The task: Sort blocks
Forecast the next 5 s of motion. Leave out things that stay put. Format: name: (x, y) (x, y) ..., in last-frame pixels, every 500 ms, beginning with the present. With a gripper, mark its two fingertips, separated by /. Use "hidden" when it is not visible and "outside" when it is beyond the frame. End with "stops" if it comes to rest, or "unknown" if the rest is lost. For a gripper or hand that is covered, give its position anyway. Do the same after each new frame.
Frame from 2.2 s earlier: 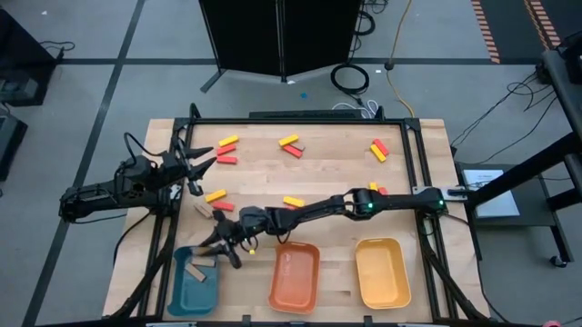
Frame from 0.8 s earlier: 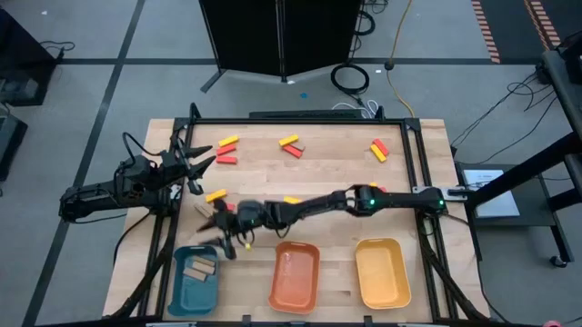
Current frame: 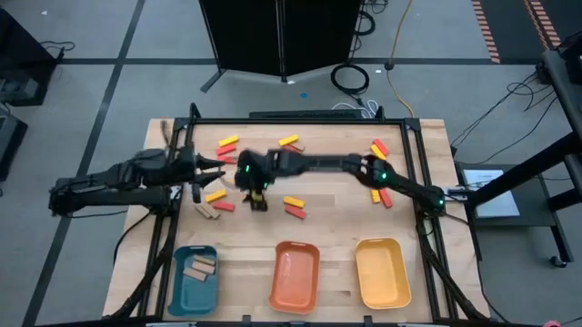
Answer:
plain wooden block: (203, 210) (203, 210) (203, 210) (203, 210) hidden hidden hidden hidden hidden (193, 198) (192, 198)
robot's left gripper: (225, 165)/(226, 173) (202, 175)/(205, 183) (201, 199)/(201, 207) (199, 206)/(199, 213) (201, 208)/(201, 216) (198, 212)/(197, 220) (197, 213)/(197, 214) (209, 213)/(209, 213) (213, 205)/(213, 206) (218, 201)/(216, 211) (217, 202)/(215, 212)
robot's right gripper: (243, 200)/(242, 191) (261, 187)/(259, 179) (252, 185)/(251, 177) (249, 186)/(249, 177) (268, 177)/(269, 169) (269, 180)/(269, 172) (276, 172)/(276, 164) (284, 167)/(285, 159) (289, 172)/(289, 164) stops

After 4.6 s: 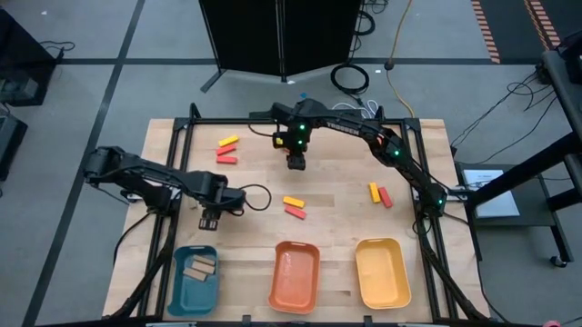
robot's left gripper: (218, 201)/(215, 212) (216, 202)/(214, 212) (219, 207)/(217, 215) (216, 208)/(215, 212) (218, 224)/(218, 229) (201, 258)/(201, 263) (205, 260)/(204, 269) (202, 253)/(199, 266) (209, 198)/(214, 209) (201, 186)/(210, 193) (198, 194)/(208, 199)
robot's right gripper: (291, 168)/(291, 161) (291, 168)/(291, 160) (291, 168)/(291, 161) (290, 168)/(291, 161) (289, 168)/(290, 161) (286, 180)/(286, 172) (259, 176)/(258, 167) (261, 179)/(261, 170) (256, 177)/(254, 168) (269, 168)/(268, 164) (280, 170)/(279, 166)

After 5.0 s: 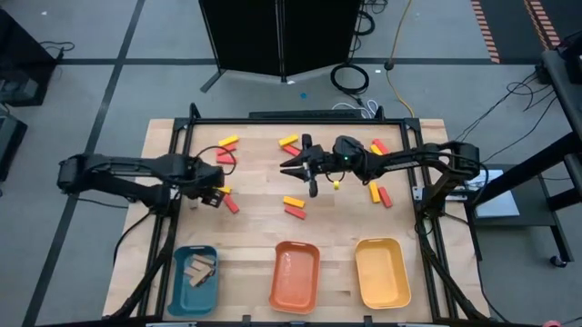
robot's left gripper: (198, 194)/(208, 199) (193, 192)/(198, 201) (193, 190)/(197, 202) (193, 189)/(197, 201) (191, 186)/(196, 206) (192, 189)/(197, 210) (192, 188)/(201, 207) (192, 193)/(203, 208) (197, 201)/(202, 207) (197, 203)/(199, 206) (204, 220)/(205, 224)

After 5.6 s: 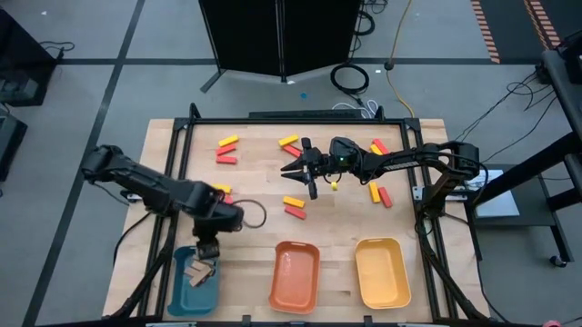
plain wooden block: (296, 146) (296, 146) (296, 146) (296, 146) (296, 146) (296, 146) (296, 146) (296, 146) (296, 146) hidden (312, 163)
robot's left gripper: (206, 248)/(206, 253) (193, 260)/(194, 266) (194, 258)/(195, 265) (193, 252)/(194, 266) (228, 246)/(226, 260) (249, 194)/(247, 210) (241, 165)/(244, 179) (237, 153)/(243, 165) (237, 148)/(243, 160) (238, 151)/(244, 164) (249, 161)/(254, 173)
robot's right gripper: (281, 174)/(280, 170) (280, 174)/(280, 169) (280, 174)/(280, 169) (280, 174)/(280, 169) (281, 174)/(280, 170) (288, 179)/(288, 176) (302, 162)/(302, 158) (309, 150)/(311, 148) (302, 146)/(302, 146) (300, 148)/(300, 148) (330, 161)/(330, 161)

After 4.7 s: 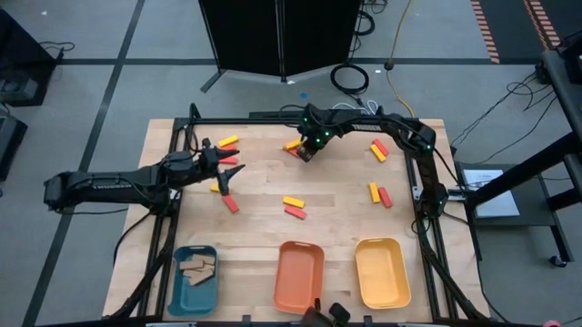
plain wooden block: hidden (312, 163) (298, 188) (298, 188) (298, 187) (298, 187) (296, 188) (292, 196) (289, 193) (284, 193) (283, 192)
yellow block: (294, 144) hidden (330, 174) (322, 169) (315, 163) hidden hidden hidden hidden hidden hidden
robot's left gripper: (241, 153)/(246, 165) (252, 164)/(256, 176) (253, 167)/(256, 179) (252, 167)/(256, 179) (252, 167)/(255, 180) (252, 167)/(255, 179) (261, 169)/(264, 181) (269, 171)/(273, 182) (270, 174)/(273, 186) (273, 178)/(274, 189) (274, 179)/(274, 191)
robot's right gripper: (309, 153)/(309, 153) (325, 174)/(325, 174) (296, 173)/(296, 173) (330, 171)/(330, 171) (305, 156)/(305, 156) (306, 179)/(306, 179) (299, 183)/(299, 183) (284, 176)/(285, 176) (293, 195)/(293, 195) (285, 192)/(285, 192) (275, 189)/(275, 189)

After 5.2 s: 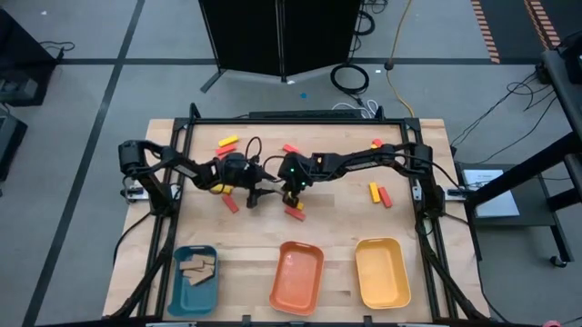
plain wooden block: (283, 192) (283, 193) (282, 193) hidden hidden hidden hidden hidden (194, 296) stops
robot's left gripper: (276, 180)/(276, 192) (277, 180)/(276, 191) (280, 187)/(278, 197) (276, 191)/(276, 195) (261, 192)/(260, 197) (224, 227)/(223, 231) (202, 249)/(201, 253) (195, 267)/(195, 272) (191, 278)/(192, 286) (225, 247)/(222, 258) (258, 190)/(257, 203)
robot's right gripper: (282, 190)/(282, 190) (283, 189)/(283, 189) (279, 190)/(279, 190) (281, 181)/(281, 181) (295, 169)/(295, 169) (306, 161)/(306, 161) (306, 162)/(306, 162) (307, 163)/(307, 163) (308, 163)/(308, 163) (312, 169)/(312, 169) (335, 173)/(335, 173)

